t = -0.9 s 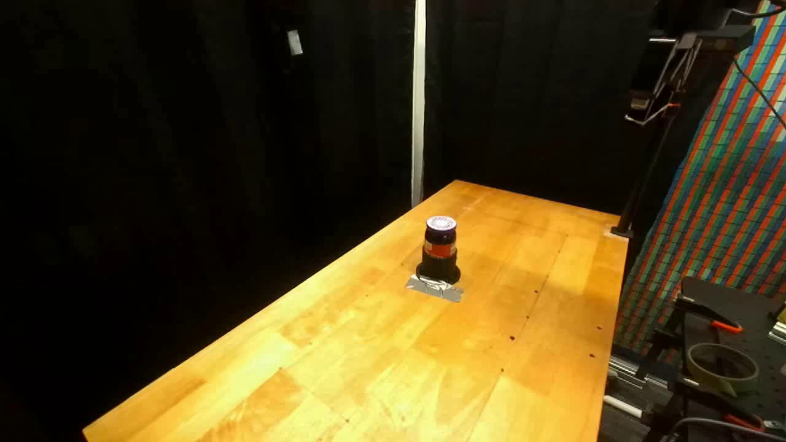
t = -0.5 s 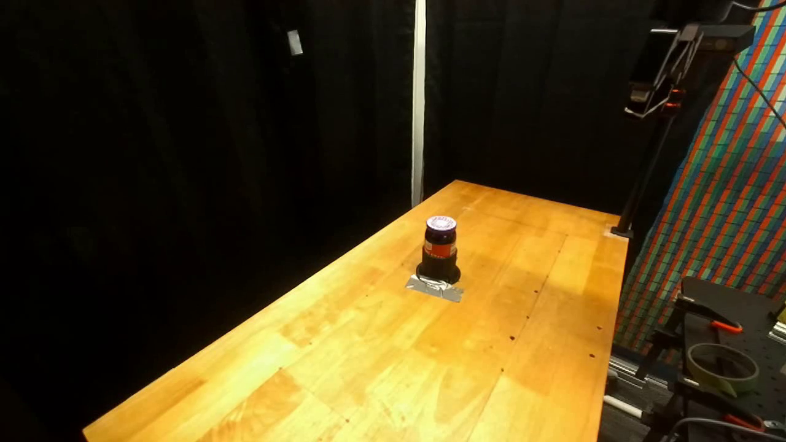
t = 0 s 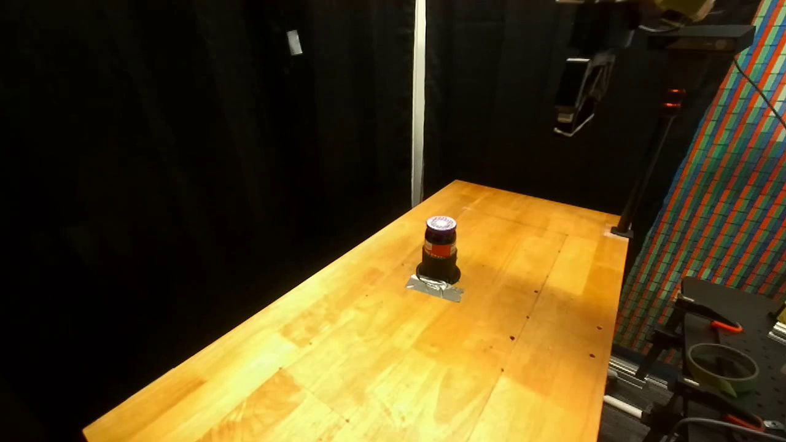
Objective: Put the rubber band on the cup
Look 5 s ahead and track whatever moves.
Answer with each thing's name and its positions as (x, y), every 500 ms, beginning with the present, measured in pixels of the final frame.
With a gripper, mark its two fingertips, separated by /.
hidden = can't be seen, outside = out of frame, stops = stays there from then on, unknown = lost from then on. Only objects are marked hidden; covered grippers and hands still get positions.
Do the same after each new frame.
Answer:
thin beige rubber band: (574, 129) (508, 170) (443, 211) (432, 226) (435, 234) (446, 232) (452, 240) (451, 241) (449, 239) stops
gripper: (580, 126)/(562, 137) (480, 176)/(459, 187) (443, 206)/(423, 221) (441, 214)/(421, 230) (445, 226)/(425, 241) (457, 226)/(439, 236) (467, 235)/(450, 244) (464, 244)/(452, 252) (468, 240)/(466, 242) stops

